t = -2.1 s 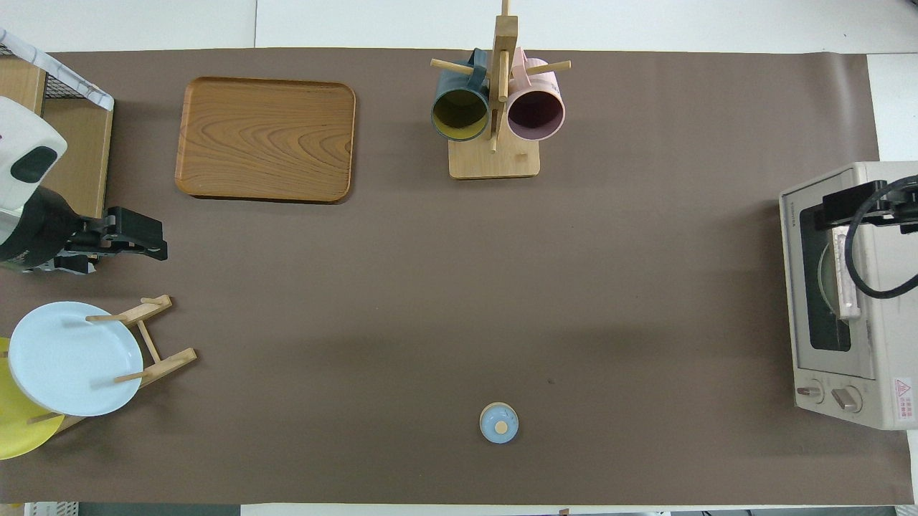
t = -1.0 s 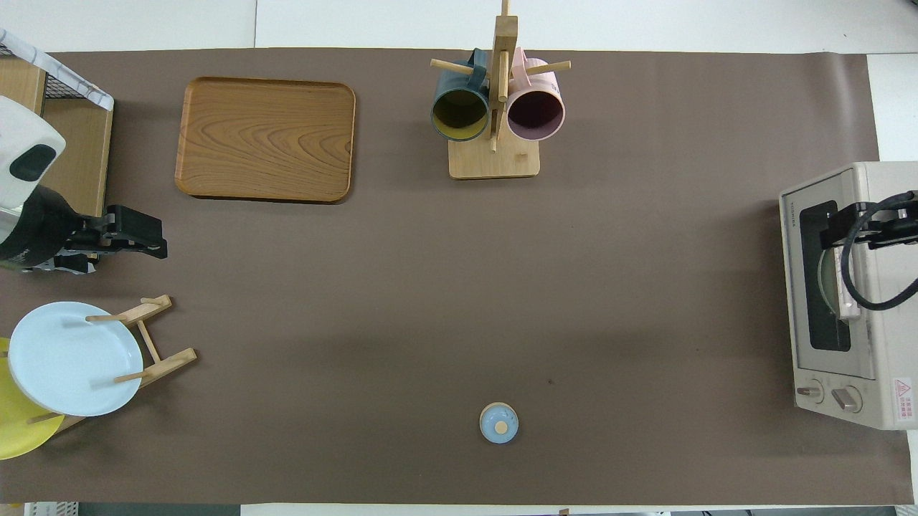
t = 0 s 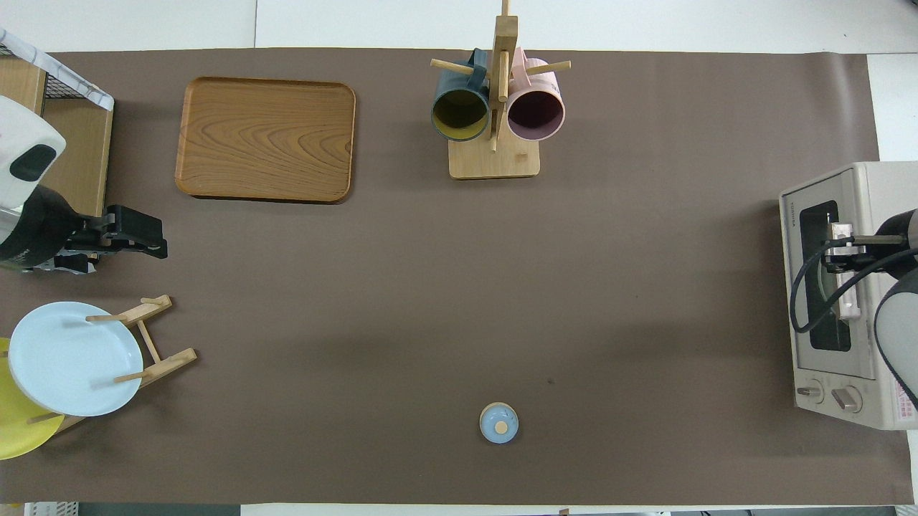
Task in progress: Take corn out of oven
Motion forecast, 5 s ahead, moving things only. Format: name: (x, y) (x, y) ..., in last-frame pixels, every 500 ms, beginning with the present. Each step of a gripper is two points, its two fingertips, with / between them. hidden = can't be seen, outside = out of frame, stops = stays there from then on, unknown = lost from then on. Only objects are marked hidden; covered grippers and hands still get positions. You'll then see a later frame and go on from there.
toaster oven door: (829, 274) (829, 274) (829, 274) (826, 274) (813, 274) (785, 277) (762, 279) (754, 280) (747, 280) stops
robot's right gripper: (840, 269)/(839, 269) (847, 276)/(847, 276) (850, 276)/(849, 276) (846, 276)/(846, 276) (825, 275)/(824, 275) (755, 269)/(755, 269) (716, 262)/(715, 262) (697, 260)/(697, 260) (705, 265)/(702, 265) (746, 266)/(719, 265) (757, 275)/(735, 275)

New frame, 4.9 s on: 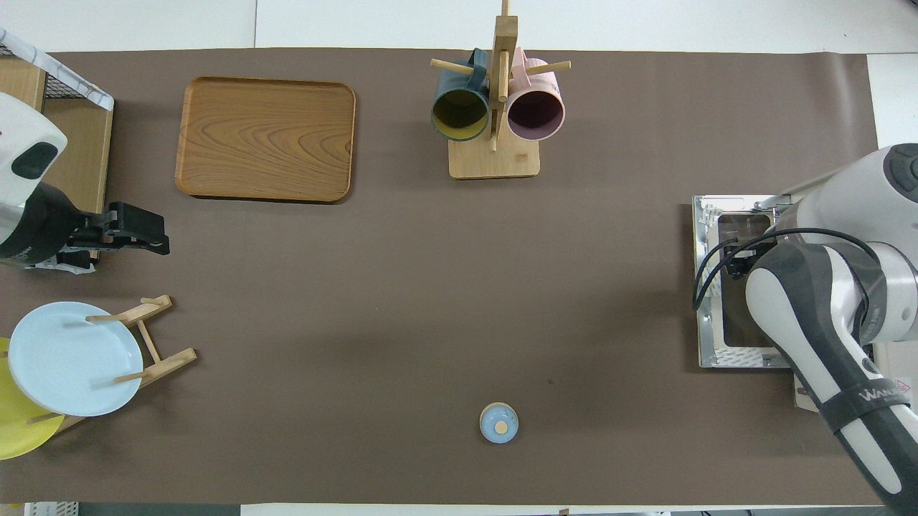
pale green plate: hidden hidden (802, 278) hidden hidden (583, 286) (503, 295) (476, 304) stops
yellow corn cob: hidden hidden hidden hidden hidden (586, 286) (512, 296) (492, 310) hidden hidden hidden
robot's left gripper: (157, 241)/(81, 256) (158, 240)/(83, 255) (159, 237)/(84, 253) (160, 236)/(84, 252) (160, 235)/(84, 251) (160, 235)/(84, 251) (159, 234)/(84, 250) (159, 232)/(84, 248) (159, 232)/(84, 248) (164, 231)/(89, 247) (297, 243)/(231, 248)
robot's right gripper: (756, 274)/(734, 273) (756, 278)/(736, 277) (755, 280)/(753, 280) (720, 277)/(718, 278) (642, 277)/(640, 277) (529, 282)/(528, 281) (452, 289)/(450, 289) (428, 296)/(427, 296) (428, 291)/(415, 289) (502, 273)/(486, 272) (613, 278)/(613, 278)

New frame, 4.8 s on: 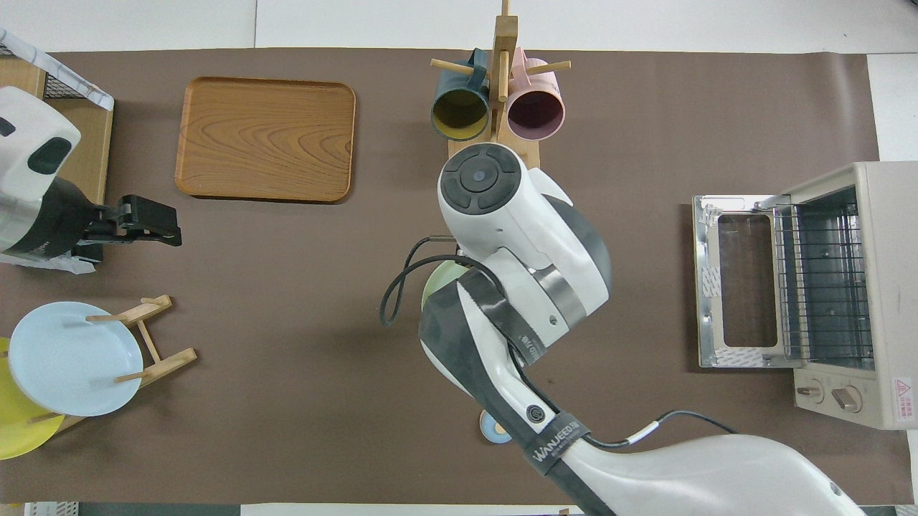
toaster oven door: (743, 281) (743, 281) (743, 281) (743, 281) (745, 281) (782, 277) (825, 274) stops
yellow corn cob: hidden (465, 307) (465, 307) (465, 307) (465, 307) (465, 307) (465, 307) (382, 238) (306, 172) (277, 140) (277, 133)
robot's left gripper: (220, 235)/(148, 245) (384, 256)/(324, 253) (456, 267)/(402, 261) (473, 274)/(422, 267) (483, 283)/(433, 276) (483, 288)/(437, 283) (477, 289)/(450, 288) (410, 212)/(381, 216) (310, 149)/(282, 153) (284, 119)/(257, 122) (285, 113)/(259, 117)
robot's right gripper: (572, 274)/(566, 273) (649, 280)/(648, 280) (677, 279)/(676, 279) (690, 278)/(689, 278) (695, 277)/(695, 277) (758, 271)/(758, 271) (843, 268)/(842, 268) (845, 268)/(845, 268) (863, 266)/(862, 266) (843, 250)/(810, 251) (874, 236)/(795, 238)

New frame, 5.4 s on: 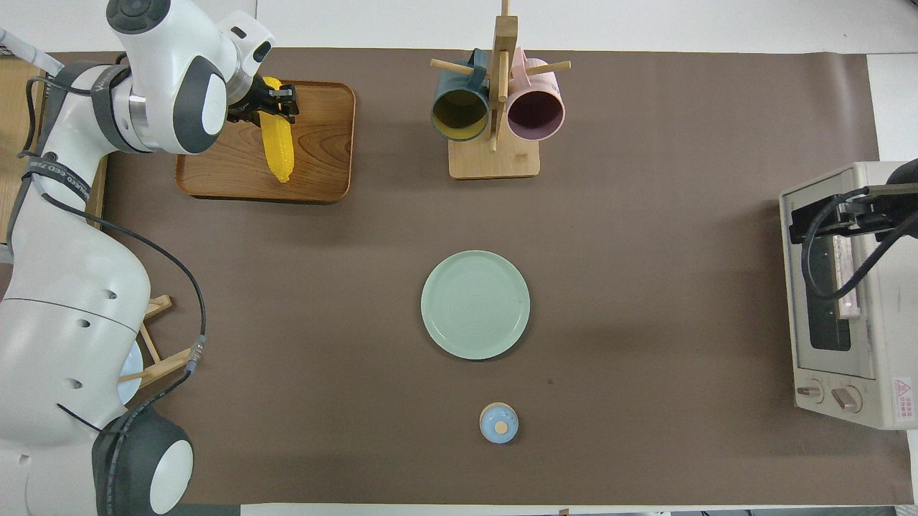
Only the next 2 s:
yellow corn cob: (277, 130) (295, 127) stops
robot's left gripper: (291, 110)/(253, 115) (268, 103)/(212, 110) (206, 169)/(137, 177) (164, 248)/(87, 258) (170, 246)/(94, 256)

